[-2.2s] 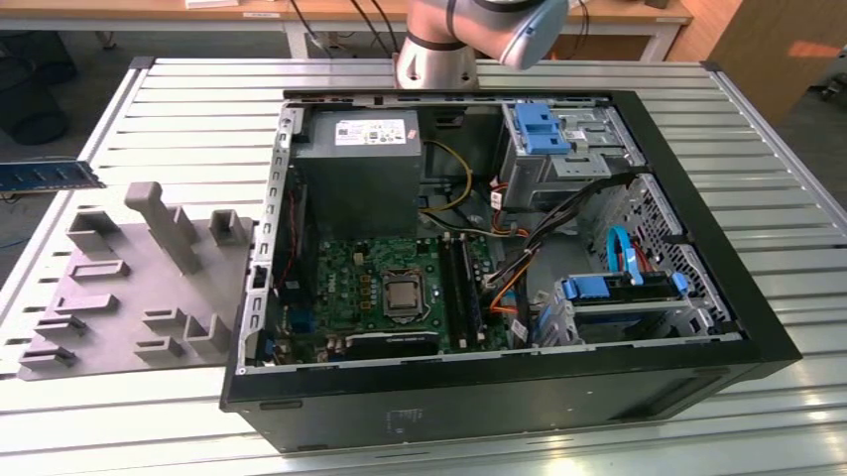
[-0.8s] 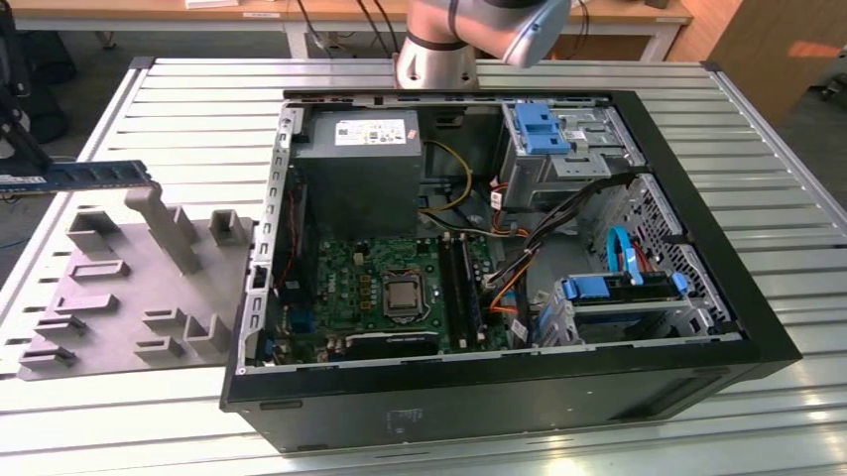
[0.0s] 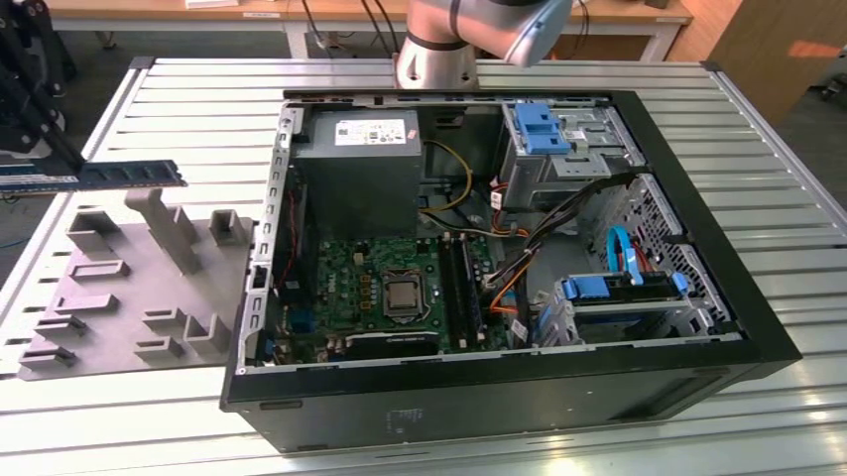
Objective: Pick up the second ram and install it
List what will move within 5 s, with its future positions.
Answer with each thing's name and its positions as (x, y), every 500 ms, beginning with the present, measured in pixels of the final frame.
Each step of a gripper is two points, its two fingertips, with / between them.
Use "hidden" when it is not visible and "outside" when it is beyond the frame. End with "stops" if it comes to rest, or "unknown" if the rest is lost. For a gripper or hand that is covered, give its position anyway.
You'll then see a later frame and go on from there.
blue RAM stick: (78, 176) (99, 176) (120, 176) (139, 175) (159, 175) (180, 175) (199, 175) (219, 174) (241, 173) (263, 173) (286, 173)
black robot gripper: (64, 173)/(68, 168) (85, 173)/(89, 168) (106, 173)/(110, 168) (126, 173)/(130, 168) (146, 173)/(150, 168) (166, 173)/(169, 168) (186, 172)/(189, 167) (207, 172)/(210, 167) (229, 172)/(231, 167) (251, 172)/(254, 167) (275, 171)/(277, 166)

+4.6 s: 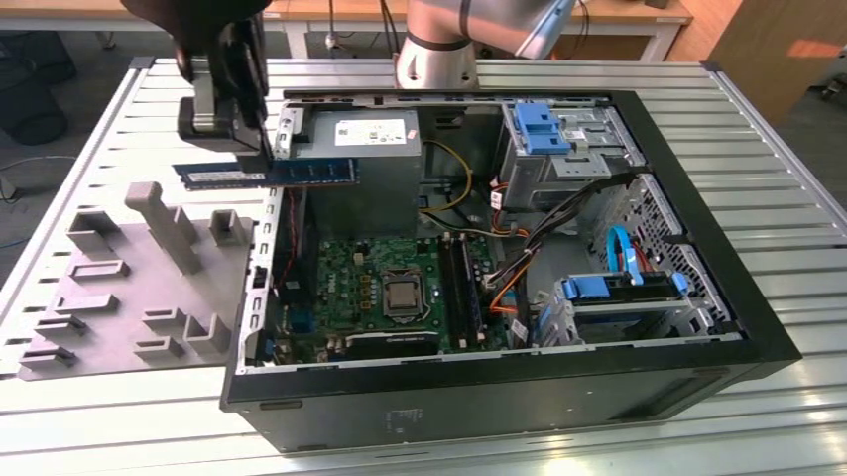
blue RAM stick: (267, 173) (291, 173) (312, 175) (331, 180) (351, 185) (370, 190) (389, 194) (394, 201) (400, 208) (403, 212) (407, 216)
black robot gripper: (255, 172)/(258, 167) (279, 171)/(281, 166) (302, 173)/(303, 167) (323, 178)/(324, 172) (344, 183)/(344, 178) (364, 188)/(365, 183) (385, 193)/(385, 188) (390, 200)/(389, 194) (394, 206)/(393, 201) (398, 210)/(397, 205) (401, 215)/(400, 209)

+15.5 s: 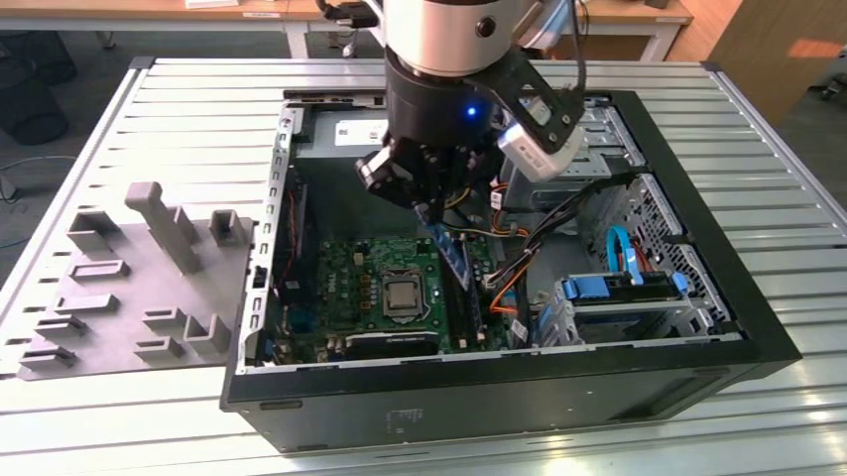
blue RAM stick: (434, 225) (434, 226) (435, 227) (436, 228) (437, 229) (441, 231) (451, 233) (457, 237) (460, 240) (460, 244) (459, 248)
black robot gripper: (430, 221)/(435, 218) (432, 221)/(437, 219) (433, 222)/(438, 220) (433, 223)/(438, 222) (434, 223)/(439, 223) (439, 225)/(444, 225) (448, 226)/(453, 226) (453, 228)/(459, 228) (457, 231)/(462, 231) (456, 235)/(461, 235) (456, 239)/(461, 239)

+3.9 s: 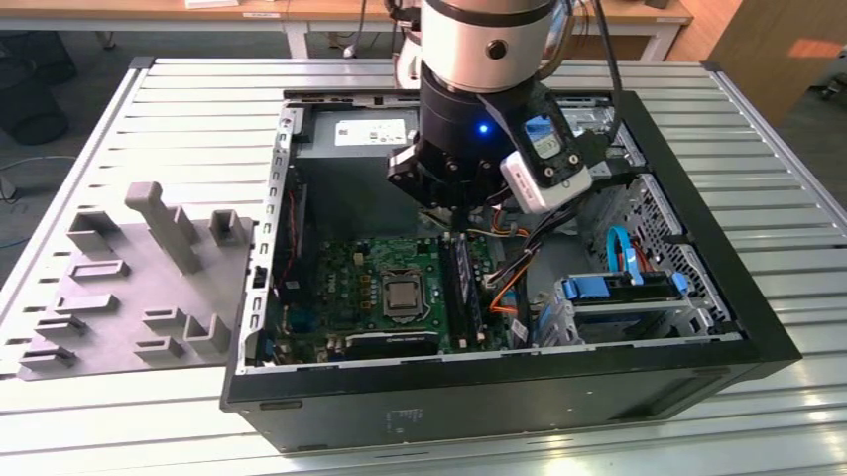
blue RAM stick: (461, 239) (460, 243) (459, 248) (459, 252) (458, 256) (458, 258) (458, 260) (459, 262) stops
black robot gripper: (457, 230)/(462, 230) (456, 234)/(462, 234) (456, 238)/(461, 238) (456, 242)/(461, 242) (455, 246)/(461, 246) (455, 249)/(461, 249) (455, 251)/(461, 251) (456, 253)/(461, 253) (457, 255)/(462, 255) stops

